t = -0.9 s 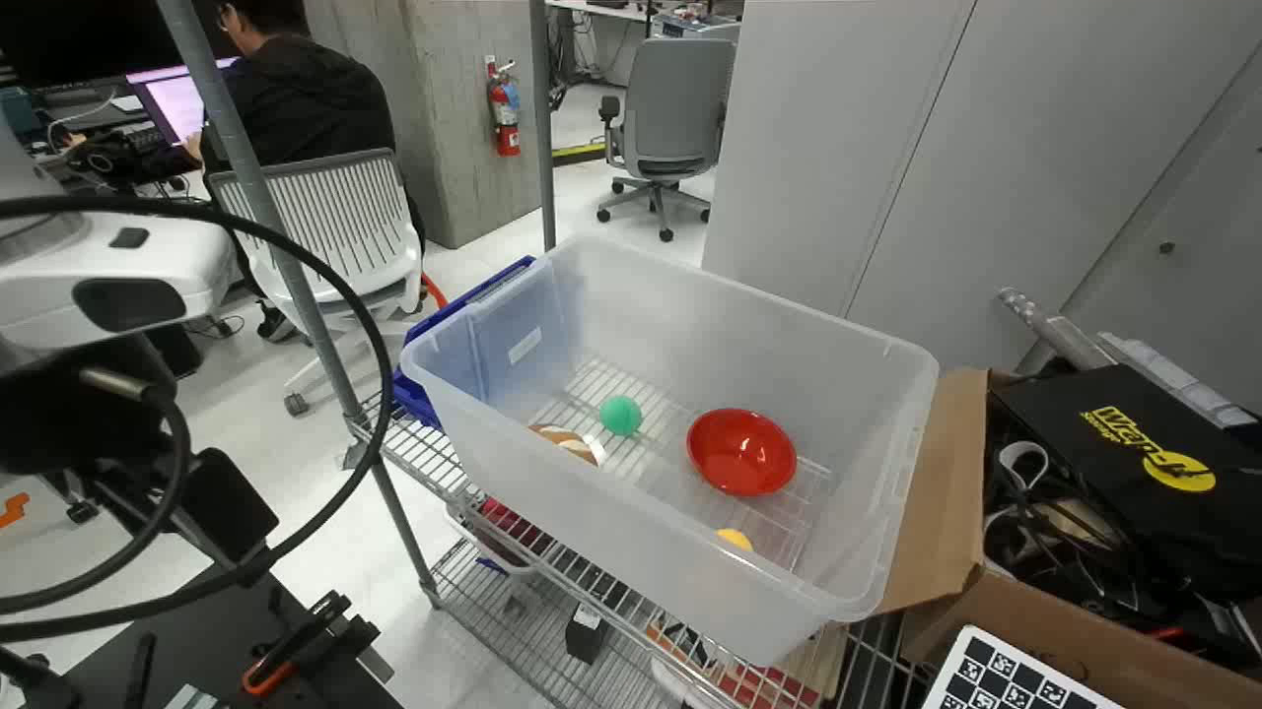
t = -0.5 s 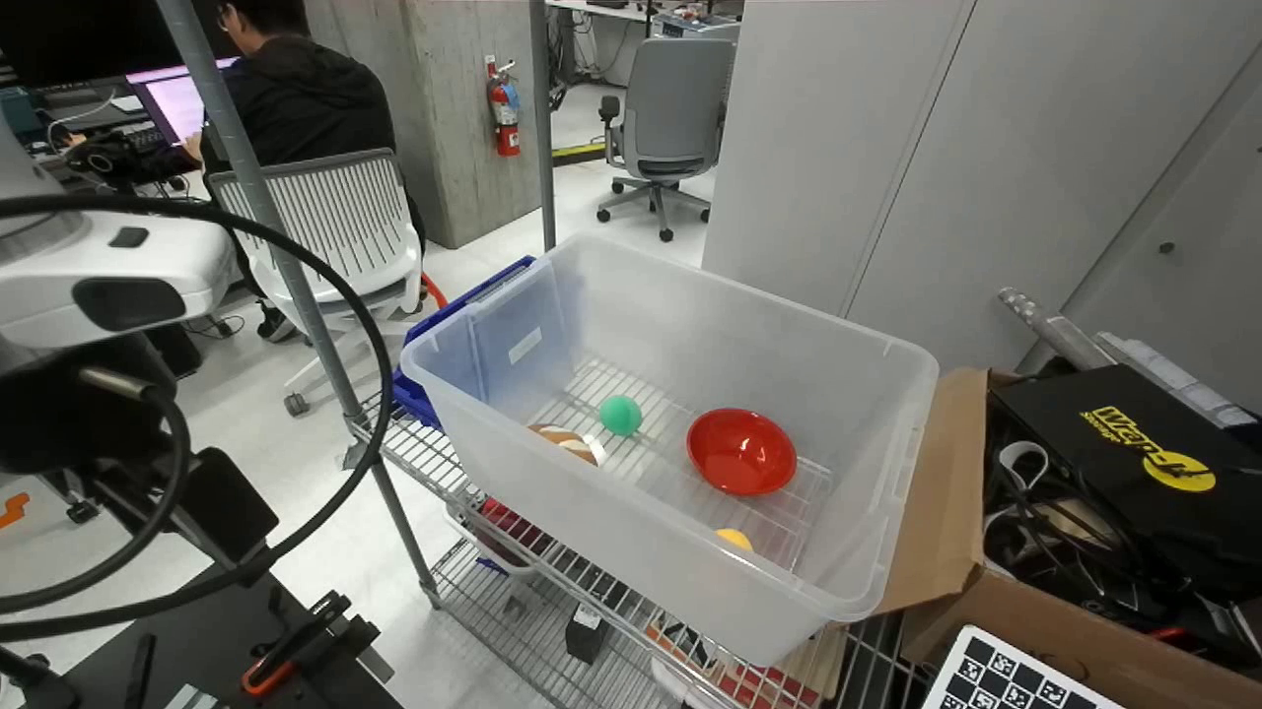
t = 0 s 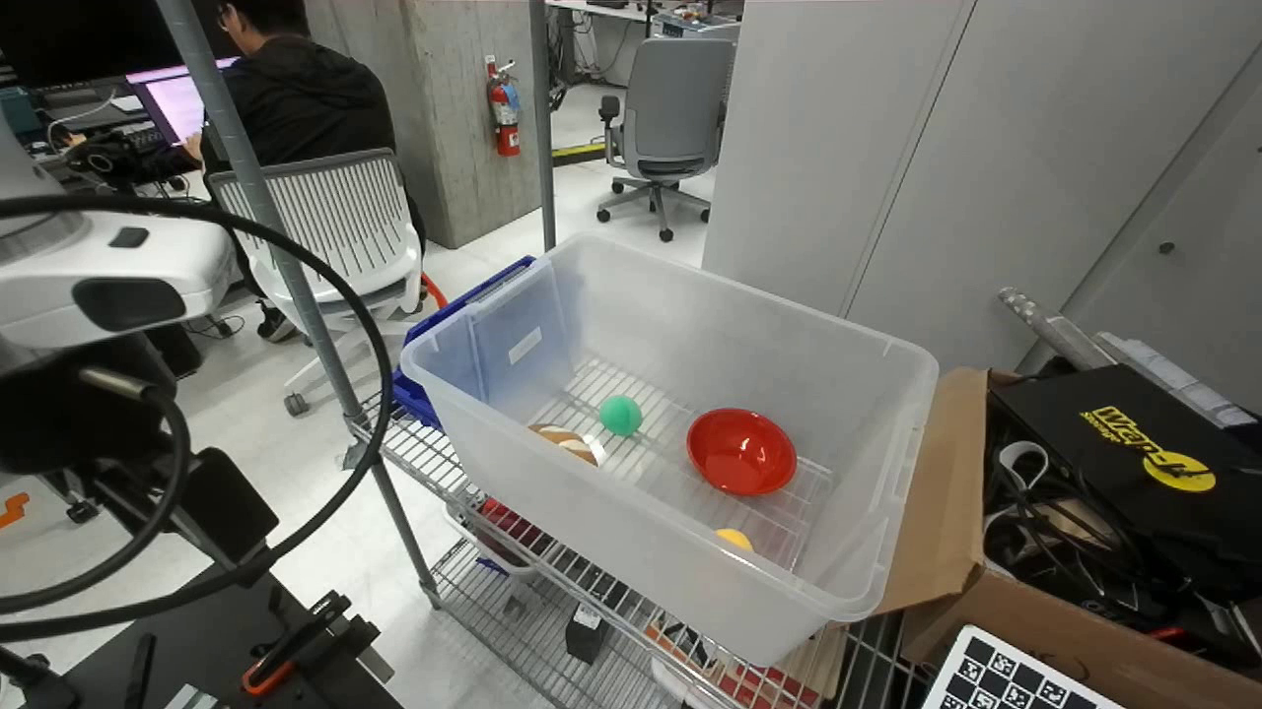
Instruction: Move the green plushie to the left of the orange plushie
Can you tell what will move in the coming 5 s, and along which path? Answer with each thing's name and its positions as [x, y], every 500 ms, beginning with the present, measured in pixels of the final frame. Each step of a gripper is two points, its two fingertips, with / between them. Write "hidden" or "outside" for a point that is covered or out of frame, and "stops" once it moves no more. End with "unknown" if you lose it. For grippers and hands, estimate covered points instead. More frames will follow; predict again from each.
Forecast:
gripper: [260, 570]/[166, 530] [348, 465]/[260, 430] [528, 320]/[453, 289] [642, 333]/[582, 299] [667, 381]/[618, 346] [642, 418]/[598, 386] [640, 418]/[597, 389] [641, 435]/[606, 414] [629, 431]/[616, 425] [640, 425]/[640, 425] [664, 474]/[664, 474]

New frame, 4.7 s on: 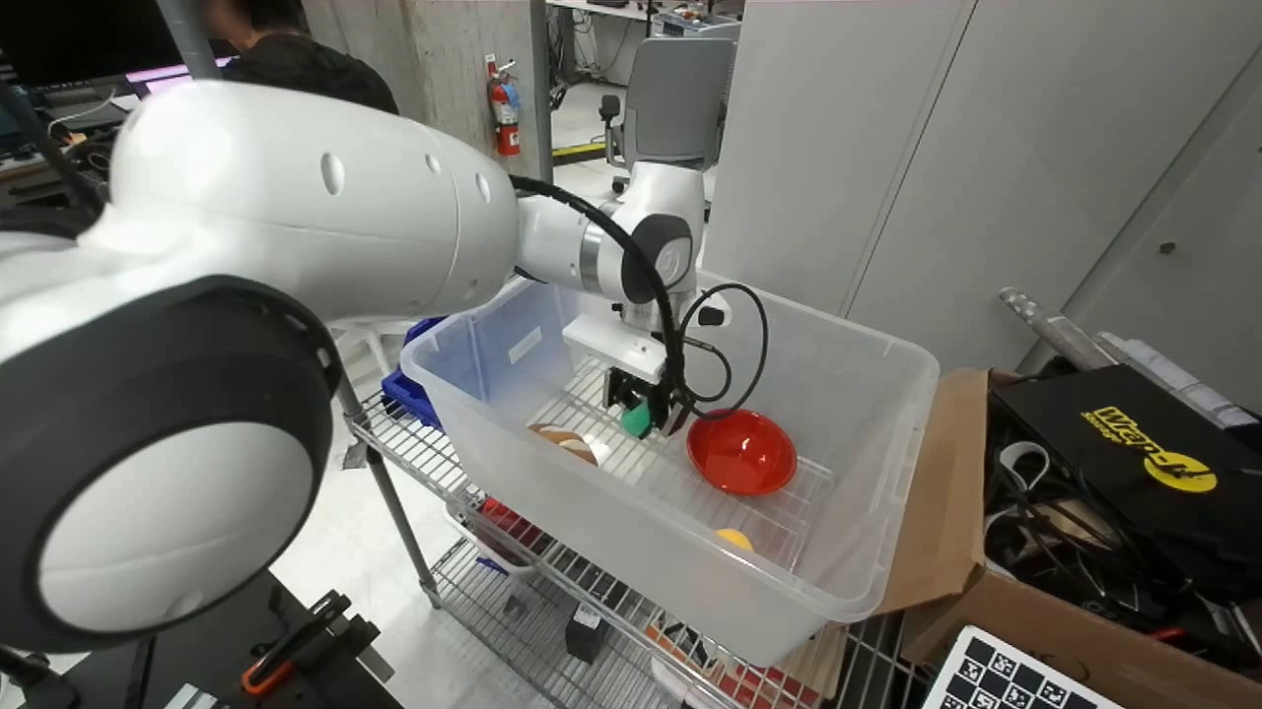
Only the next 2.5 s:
gripper: [645, 440]/[645, 440] [679, 506]/[679, 506] [680, 554]/[680, 554] [691, 562]/[681, 558] [698, 555]/[658, 537] [696, 510]/[643, 487]

